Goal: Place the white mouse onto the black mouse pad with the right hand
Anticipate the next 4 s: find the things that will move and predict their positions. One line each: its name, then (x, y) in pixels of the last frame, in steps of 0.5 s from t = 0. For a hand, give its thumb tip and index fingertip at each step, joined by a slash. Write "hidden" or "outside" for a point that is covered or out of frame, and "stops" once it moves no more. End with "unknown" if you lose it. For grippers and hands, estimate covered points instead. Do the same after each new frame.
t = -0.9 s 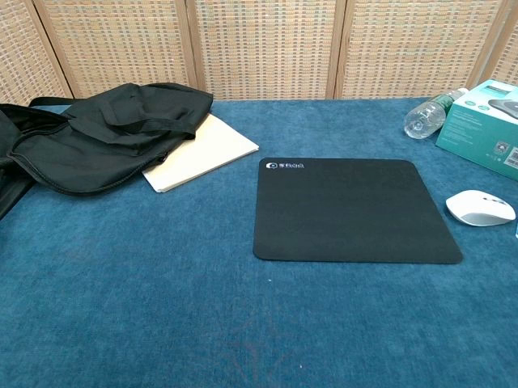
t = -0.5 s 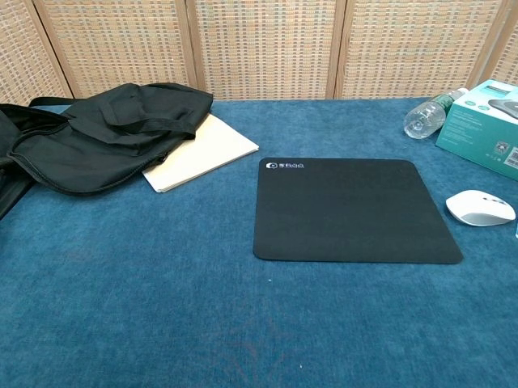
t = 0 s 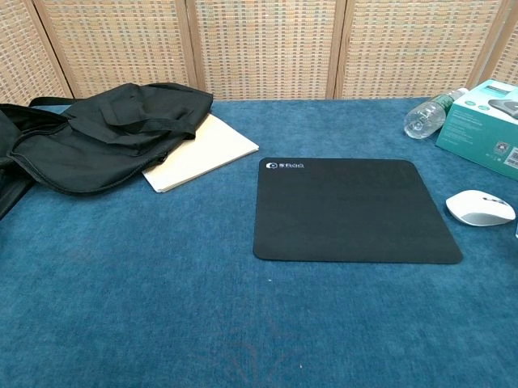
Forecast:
white computer mouse: (480, 208) (480, 208) (479, 207) (458, 192) (373, 183) (346, 196) (339, 203) stops
right robot hand: outside (513, 197)/(470, 158) (488, 219)/(462, 186) (466, 208)/(437, 177) (392, 195)/(347, 177) (367, 198)/(320, 194) (370, 190)/(300, 194) (400, 166)/(313, 152) (478, 121)/(415, 92)

